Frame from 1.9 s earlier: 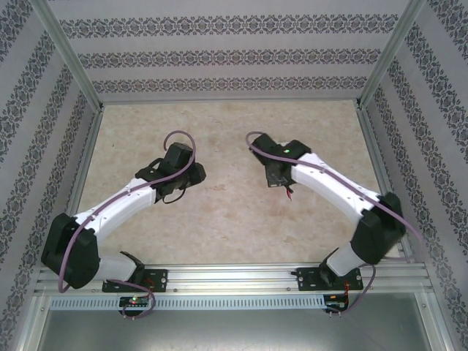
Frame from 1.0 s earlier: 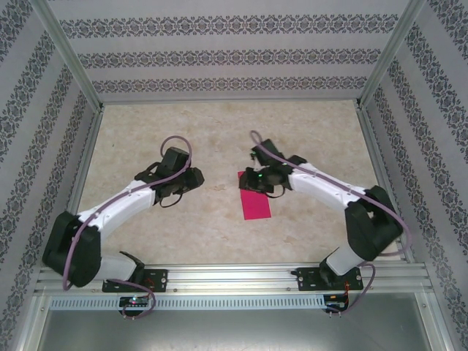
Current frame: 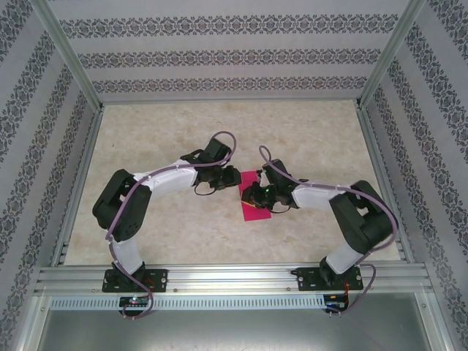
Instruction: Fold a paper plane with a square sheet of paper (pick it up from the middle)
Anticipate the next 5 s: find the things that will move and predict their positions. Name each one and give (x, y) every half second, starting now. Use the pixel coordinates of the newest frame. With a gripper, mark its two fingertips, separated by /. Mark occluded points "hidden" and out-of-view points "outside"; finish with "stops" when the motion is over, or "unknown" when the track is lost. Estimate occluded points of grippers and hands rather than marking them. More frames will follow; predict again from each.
robot's left gripper: (233, 184)/(239, 182) (241, 187)/(245, 186) (239, 190)/(243, 190) (239, 190)/(242, 190) (239, 190)/(242, 190) (236, 193)/(242, 192) (241, 203)/(250, 207) (230, 196)/(240, 201) (242, 202)/(252, 212) (250, 212)/(259, 226) (253, 215)/(254, 218)
robot's right gripper: (241, 200)/(244, 202) (267, 199)/(272, 203) (266, 204)/(272, 208) (260, 201)/(266, 206) (255, 192)/(260, 196) (258, 193)/(258, 193) (257, 193)/(257, 194) (255, 194)/(256, 195) stops

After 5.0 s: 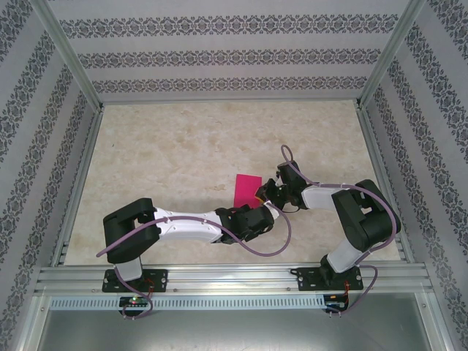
robot's left gripper: (253, 215)/(254, 218) (251, 213)/(251, 213) (250, 209)/(250, 210) (247, 206)/(248, 207) (241, 201)/(241, 201) (239, 199)/(239, 200) (237, 199)/(237, 199) stops
robot's right gripper: (255, 197)/(256, 198) (256, 195)/(259, 198) (260, 180)/(261, 181) (252, 187)/(253, 188) (254, 189)/(254, 189) (253, 189)/(254, 189) (253, 189)/(254, 190) (252, 188)/(254, 188) (250, 184)/(252, 185) stops

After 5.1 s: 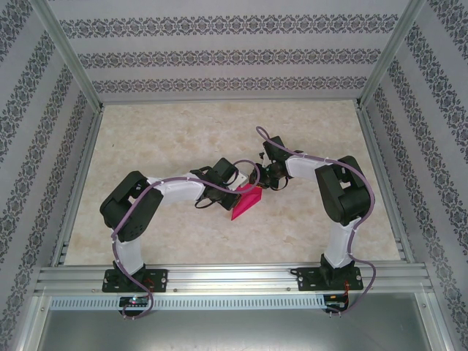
robot's right gripper: (250, 184)/(252, 185) (250, 182)/(252, 183) (251, 184)/(252, 185) (250, 184)/(252, 185) (250, 184)/(252, 185) (257, 176)/(257, 176) (246, 192)/(246, 192) (245, 198)/(245, 198) (245, 202)/(246, 202) (250, 192)/(250, 192) (250, 189)/(251, 190)

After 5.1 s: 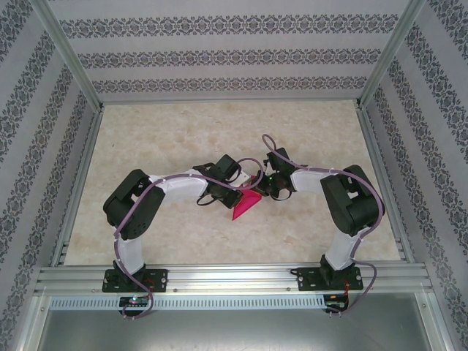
robot's right gripper: (251, 190)/(251, 190) (251, 190)/(252, 190) (251, 190)/(252, 190) (253, 177)/(254, 178) (245, 199)/(245, 199) (242, 205)/(243, 205) (245, 203)/(246, 204) (251, 201)/(252, 201) (256, 194)/(256, 195) (256, 193)/(257, 194) (244, 199)/(245, 199)

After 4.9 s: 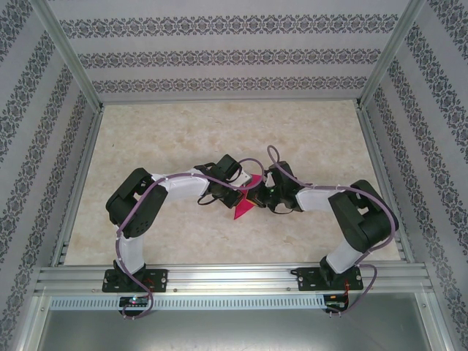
robot's left gripper: (237, 201)/(237, 201) (236, 201)/(237, 201) (236, 189)/(238, 190) (242, 210)/(243, 210) (243, 209)/(244, 209) (239, 211)/(239, 211) (233, 212)/(234, 212) (243, 213)/(245, 213) (241, 216)/(243, 216) (237, 216)/(239, 216) (235, 215)/(236, 215)

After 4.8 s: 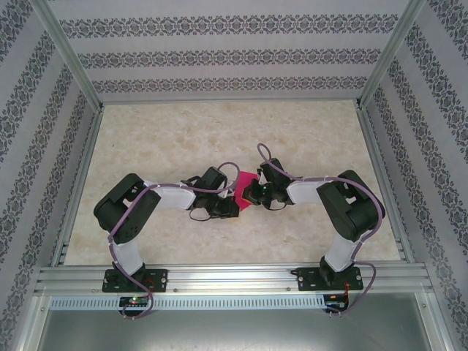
robot's left gripper: (237, 216)/(238, 216) (229, 215)/(230, 214) (232, 204)/(234, 203) (235, 207)/(236, 207) (234, 207)/(235, 207) (233, 207)/(234, 207) (233, 207)/(234, 207) (233, 207)/(234, 207) (233, 207)/(234, 207) (232, 207)/(233, 206) (240, 202)/(241, 201)
robot's right gripper: (243, 198)/(243, 198) (243, 198)/(243, 198) (243, 198)/(243, 198) (242, 198)/(243, 198) (245, 196)/(246, 196) (240, 204)/(240, 204) (249, 198)/(250, 198) (260, 192)/(261, 193) (244, 192)/(245, 193) (243, 198)/(243, 199) (243, 198)/(243, 198)

